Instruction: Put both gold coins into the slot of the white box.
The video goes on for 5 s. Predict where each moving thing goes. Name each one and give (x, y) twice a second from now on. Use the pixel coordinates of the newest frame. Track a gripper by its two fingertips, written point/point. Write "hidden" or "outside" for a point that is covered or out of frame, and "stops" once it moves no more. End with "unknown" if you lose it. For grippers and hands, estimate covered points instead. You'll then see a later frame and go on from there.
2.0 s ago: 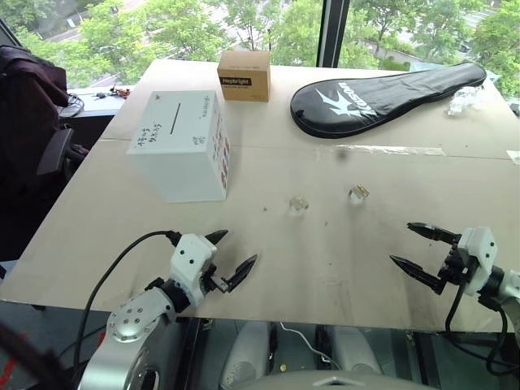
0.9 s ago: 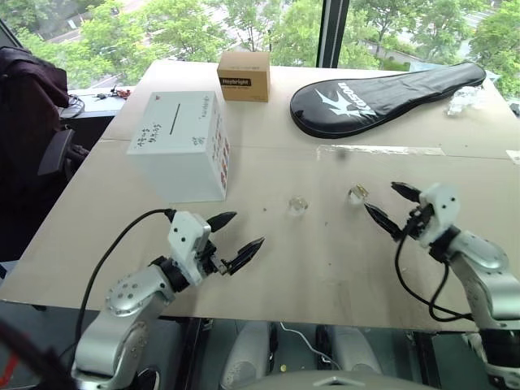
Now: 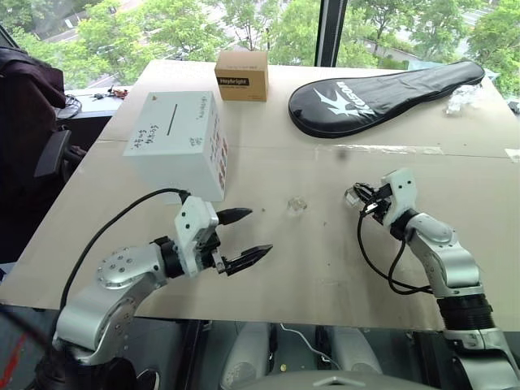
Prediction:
gold coin: (360, 191) (321, 128) (287, 109) (284, 100) (283, 97) (279, 97) (226, 89) (176, 107) (169, 119) hidden hidden
left gripper: (253, 210)/(273, 245) (258, 133)/(275, 132) (269, 98)/(273, 97) (283, 100)/(287, 100) (279, 98)/(283, 99) (271, 97)/(274, 99) (222, 86)/(224, 88) (173, 104)/(176, 106) (167, 117)/(171, 118) (163, 126)/(168, 127) (146, 76)/(178, 84)
right gripper: (353, 188)/(357, 184) (320, 124)/(323, 120) (286, 101)/(289, 97) (283, 93)/(286, 89) (282, 89)/(285, 85) (291, 84)/(294, 79) (320, 136)/(334, 114) (314, 153)/(323, 119) (314, 149)/(324, 117) (314, 145)/(324, 114) (303, 191)/(317, 166)

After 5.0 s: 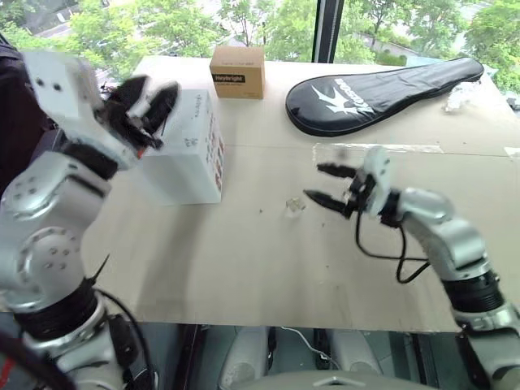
gold coin: (300, 202) (300, 202) (296, 201) (276, 154) (260, 140) (251, 135) (241, 130) (242, 135) (244, 137) stops
left gripper: (146, 76)/(178, 84) (215, 209)/(232, 227) (214, 213)/(231, 232) (218, 164)/(231, 169) (219, 140)/(224, 139) (226, 137)/(231, 137) (233, 134)/(237, 135) (234, 134)/(238, 135) (236, 134)/(239, 136) (236, 134)/(241, 138) (237, 134)/(242, 140)
right gripper: (303, 191)/(317, 166) (282, 206)/(299, 184) (291, 198)/(293, 194) (272, 153)/(275, 149) (257, 137)/(260, 134) (248, 132)/(251, 129) (238, 127)/(241, 124) (239, 131)/(242, 128) stops

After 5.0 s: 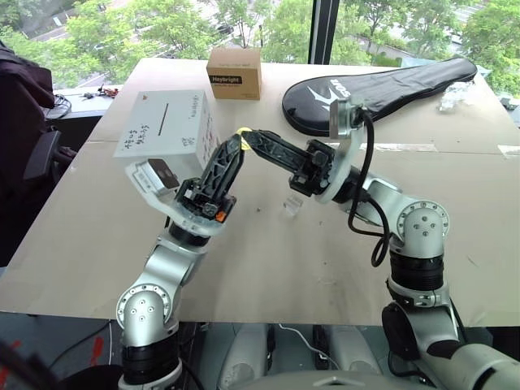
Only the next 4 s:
gold coin: (245, 138) (229, 117) (203, 86) (178, 55) (158, 80) (156, 101) (154, 119) hidden hidden
left gripper: (237, 134)/(242, 140) (221, 112)/(225, 117) (196, 80)/(199, 84) (171, 48)/(174, 51) (154, 73)/(157, 75) (153, 97)/(156, 98) (153, 115)/(156, 117) (152, 121)/(162, 121) (213, 92)/(243, 110)
right gripper: (241, 134)/(245, 131) (248, 137)/(254, 128) (258, 141)/(267, 125) (268, 146)/(281, 122) (269, 143)/(283, 112) (271, 141)/(284, 108) (273, 139)/(286, 105) (272, 139)/(286, 105) (305, 166)/(318, 136)

